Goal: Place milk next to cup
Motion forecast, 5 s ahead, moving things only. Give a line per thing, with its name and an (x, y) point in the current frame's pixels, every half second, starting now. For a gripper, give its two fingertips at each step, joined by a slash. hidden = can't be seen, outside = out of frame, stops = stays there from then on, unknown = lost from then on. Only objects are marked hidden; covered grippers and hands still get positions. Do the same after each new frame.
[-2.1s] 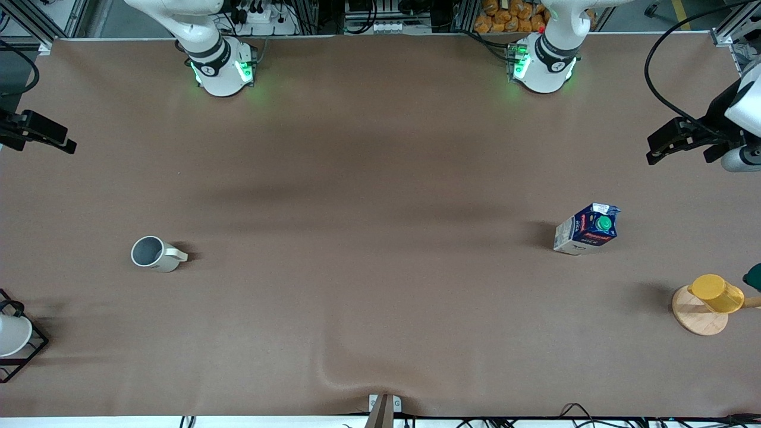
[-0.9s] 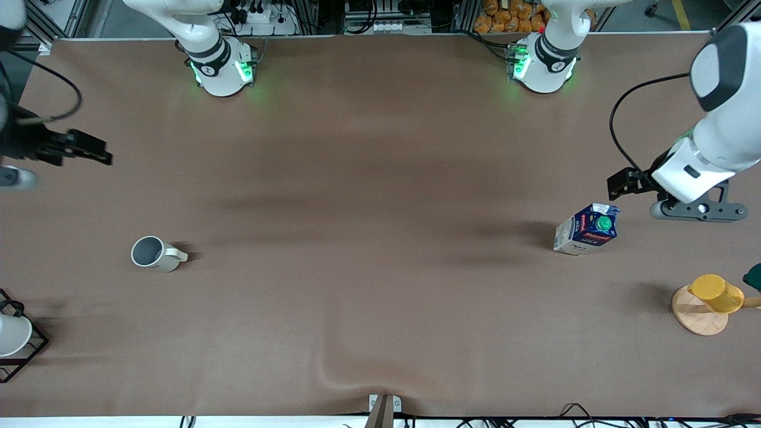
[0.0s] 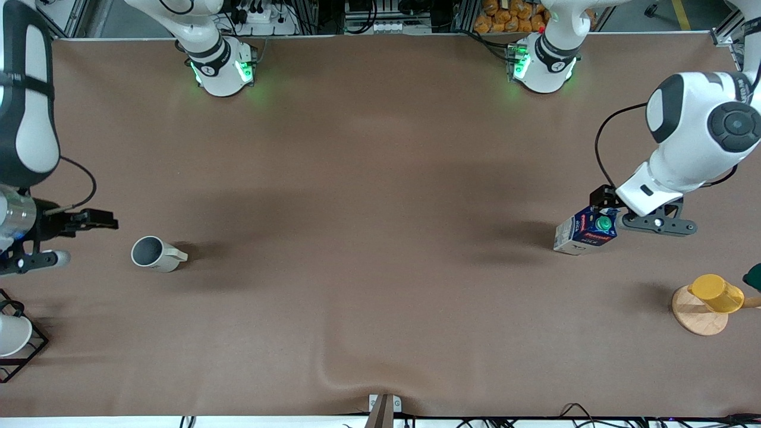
grey-white cup: (156, 253) (156, 253) (156, 253) (156, 253) (157, 254) (180, 267) (251, 264) (325, 246) (375, 235) (394, 232) (397, 233)
blue and white milk carton: (586, 229) (586, 229) (586, 229) (586, 230) (588, 237) (585, 236) (574, 230) (564, 224) (552, 221) (536, 217) (521, 214)
robot's left gripper: (597, 211)/(638, 216) (588, 218)/(626, 223) (587, 220)/(624, 224) (591, 221)/(617, 225) (597, 227)/(616, 229) (596, 226)/(614, 228) (585, 220)/(604, 222) (573, 213)/(592, 215) (559, 210)/(578, 210) (544, 206)/(562, 206) (527, 203)/(545, 202)
robot's right gripper: (75, 233)/(115, 225) (84, 270)/(120, 253) (114, 277)/(141, 254) (129, 271)/(149, 250) (143, 264)/(145, 262) (162, 278)/(164, 277) (242, 272)/(243, 272) (313, 249)/(314, 249) (365, 231)/(366, 231) (383, 227)/(384, 227) (376, 228)/(392, 233)

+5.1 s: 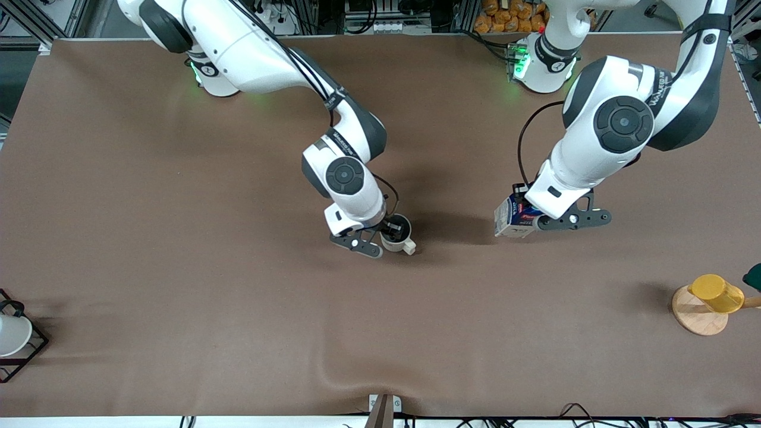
blue and white milk carton: (518, 214) (501, 212) (461, 204) (421, 196) (400, 194) stops
robot's left gripper: (525, 203)/(543, 201) (507, 202)/(524, 199) (467, 191)/(484, 188) (410, 182)/(426, 179) (391, 184)/(407, 182) (391, 188)/(406, 186) (387, 192)/(411, 189) (381, 193)/(419, 188) (434, 185)/(478, 175) (553, 174)/(599, 157) (611, 168)/(663, 157)
robot's right gripper: (372, 228)/(392, 235) (297, 231)/(331, 240) (190, 228)/(228, 229) (84, 199)/(127, 194) (25, 150)/(76, 146) (21, 140)/(71, 141) (30, 140)/(77, 141) (36, 141)/(83, 141) (35, 142)/(85, 142) stops

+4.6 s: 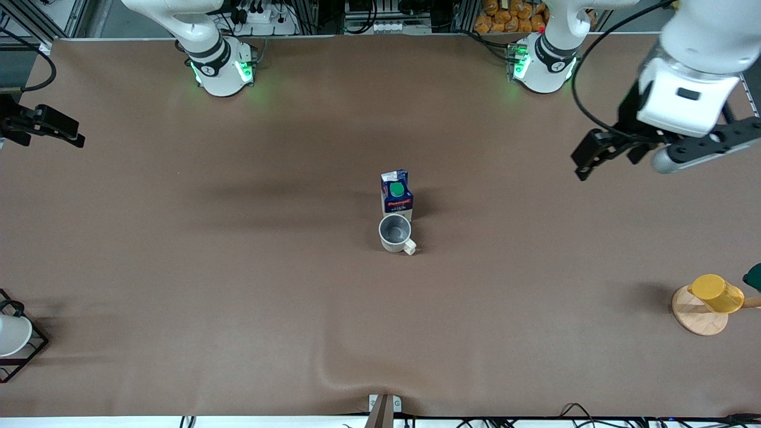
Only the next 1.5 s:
robot's left gripper: (577, 176)/(624, 161) (619, 161)/(672, 152) (647, 137)/(703, 134) (656, 143)/(712, 141)

